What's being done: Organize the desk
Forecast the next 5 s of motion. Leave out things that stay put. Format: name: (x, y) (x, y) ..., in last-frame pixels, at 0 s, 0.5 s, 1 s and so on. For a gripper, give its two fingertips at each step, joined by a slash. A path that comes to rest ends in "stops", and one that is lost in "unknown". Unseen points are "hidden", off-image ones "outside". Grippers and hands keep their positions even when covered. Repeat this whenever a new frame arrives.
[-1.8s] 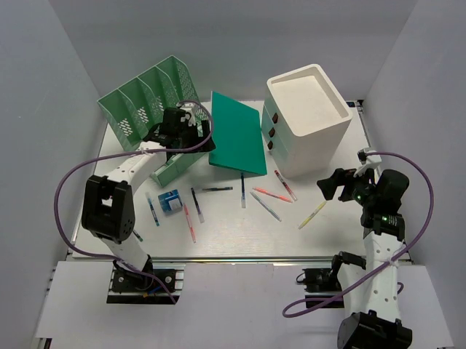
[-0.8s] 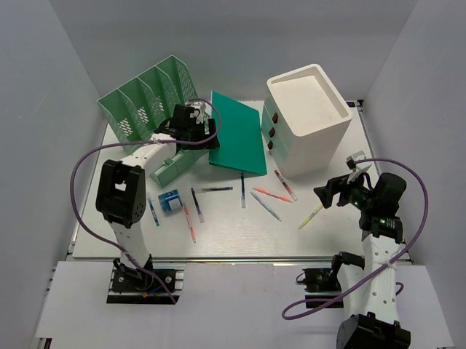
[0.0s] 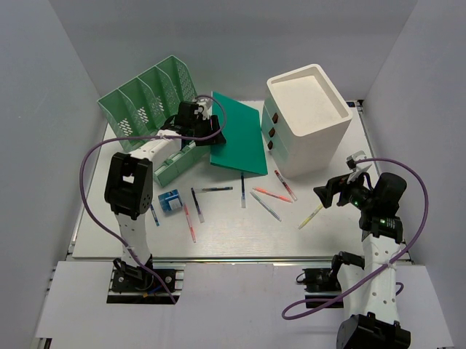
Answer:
green folder: (237, 135) (242, 137) (243, 135) (233, 117) (221, 99) (195, 77) (170, 65) (151, 63) (153, 64) (157, 64) (160, 60)
robot's left gripper: (215, 142)/(226, 141) (221, 144)/(226, 143) (224, 143)/(227, 142) (219, 126)/(223, 125) (210, 115)/(213, 115) (188, 97)/(192, 96) (170, 90)/(174, 90) (154, 90)/(159, 89) (148, 87)/(153, 85) (165, 89)/(169, 89) (165, 89)/(170, 88)
robot's right gripper: (315, 187)/(334, 178) (315, 187)/(334, 178) (314, 188)/(333, 178) (313, 188)/(333, 178) (311, 191)/(329, 180) (313, 190)/(325, 183) (316, 188)/(319, 186) (315, 188)/(317, 186) (314, 183)/(317, 181) (314, 180)/(317, 178) (315, 178)/(318, 177)

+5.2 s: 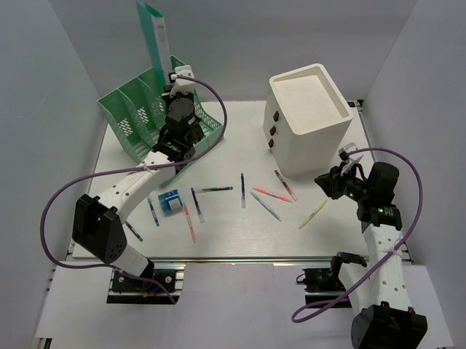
green folder: (160, 58) (160, 66) (169, 77) (176, 86) (179, 89) (180, 89) (181, 89) (181, 88) (181, 88) (181, 88) (178, 92)
robot's left gripper: (168, 91)/(172, 90) (167, 97)/(171, 97) (176, 105)/(180, 104) (183, 112)/(186, 111) (187, 116)/(191, 115) (189, 115)/(192, 114) (191, 114)/(194, 113) (191, 113)/(194, 112) (191, 112)/(194, 112) (191, 112)/(194, 112) (186, 117)/(198, 116)
robot's right gripper: (315, 178)/(318, 177) (315, 179)/(317, 177) (315, 180)/(318, 179) (315, 181)/(318, 179) (314, 183)/(317, 181) (313, 184)/(315, 183) (312, 185)/(314, 184) stops

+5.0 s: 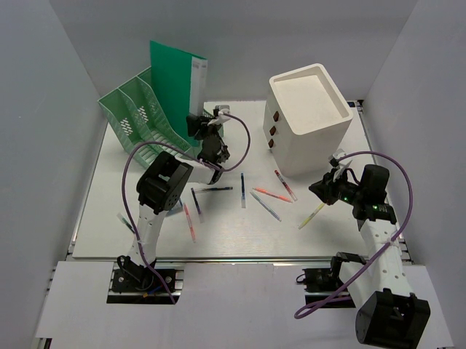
green folder: (178, 92) (178, 96) (177, 96) (176, 94) (174, 90) (174, 86) (174, 78) (174, 80) (173, 87) (174, 90) (170, 105)
robot's left gripper: (187, 116)/(198, 115) (181, 121)/(196, 118) (182, 97)/(200, 90) (184, 93)/(194, 89) (186, 91)/(188, 90) (183, 91)/(185, 90) (180, 86)/(182, 85) (179, 90)/(182, 89) (179, 98)/(181, 97) (179, 101)/(181, 100) (171, 112)/(189, 105)

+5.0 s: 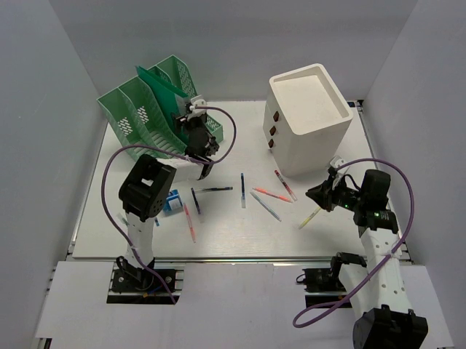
robot's left gripper: (172, 112)/(188, 105) (179, 98)/(191, 95) (227, 120)/(246, 128) (254, 125)/(264, 132) (258, 110)/(265, 119) (265, 111)/(271, 119) (270, 113)/(276, 121) (275, 112)/(280, 119) (277, 115)/(277, 115) (274, 119)/(276, 121) (271, 118)/(277, 125)
robot's right gripper: (306, 192)/(308, 190) (303, 196)/(312, 186) (305, 185)/(319, 173) (305, 184)/(313, 177) stops

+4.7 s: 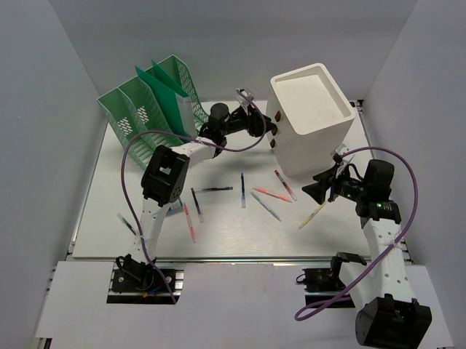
white drawer with brown handle: (307, 110) (308, 110) (308, 110) (308, 110) (309, 110) (306, 110) (297, 113) (291, 115) stops
robot's left gripper: (271, 120)/(276, 126) (272, 114)/(278, 122) (276, 113)/(282, 120) (277, 115)/(281, 120) (279, 117)/(280, 118) (275, 118)/(276, 119) (265, 119)/(266, 121) (253, 120)/(255, 121) (241, 116)/(255, 126) (232, 121)/(242, 127) (209, 166)/(223, 176)
robot's right gripper: (302, 187)/(313, 177) (302, 187)/(313, 177) (302, 187)/(313, 177) (302, 187)/(313, 177) (302, 187)/(313, 177) (302, 187)/(313, 177) (302, 187)/(313, 177) (302, 187)/(313, 176) (301, 192)/(314, 178) (304, 201)/(313, 185) (312, 227)/(309, 209)

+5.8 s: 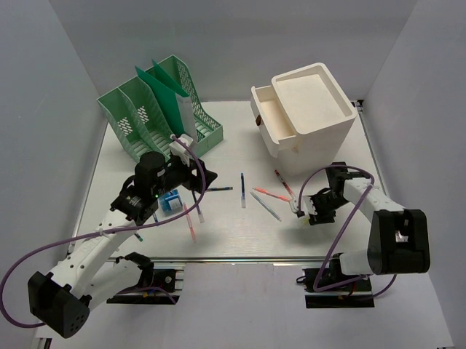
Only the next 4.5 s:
yellow highlighter: (312, 214) (312, 214) (312, 213) (311, 202) (287, 137) (272, 94) (273, 97) hidden hidden hidden
robot's left gripper: (201, 164)/(217, 174) (201, 164)/(217, 174) (201, 164)/(217, 174) (202, 164)/(217, 174) (204, 166)/(219, 176) (204, 167)/(219, 177) (204, 167)/(219, 177) (205, 168)/(218, 176) (197, 181)/(204, 181) (186, 206)/(196, 204)
robot's right gripper: (315, 223)/(310, 210) (315, 220)/(311, 211) (314, 218)/(313, 217) (309, 203)/(309, 202) (283, 143)/(284, 142) (271, 90)/(271, 90) (271, 97)/(273, 96) (268, 112)/(275, 109) (271, 164)/(281, 146) (276, 189)/(279, 185)

